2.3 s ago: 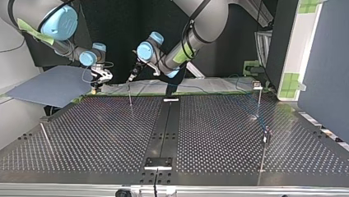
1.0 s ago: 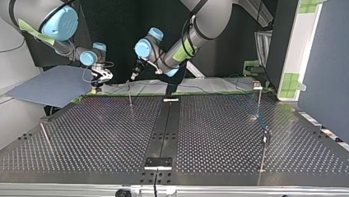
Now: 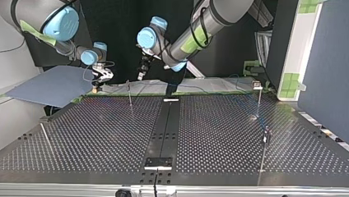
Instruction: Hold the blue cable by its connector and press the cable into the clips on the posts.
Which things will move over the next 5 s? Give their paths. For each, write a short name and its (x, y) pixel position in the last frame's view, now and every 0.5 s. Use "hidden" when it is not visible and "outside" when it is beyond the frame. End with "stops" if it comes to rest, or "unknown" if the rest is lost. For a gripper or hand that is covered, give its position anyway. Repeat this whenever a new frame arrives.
robot's left gripper: (142, 76) (145, 73) (148, 68) (153, 62) (160, 56) (164, 51) (172, 43) (179, 35) stops
robot's right gripper: (98, 90) (99, 89) (100, 89) (101, 89) (102, 90) (99, 89) (98, 96) (98, 102) stops

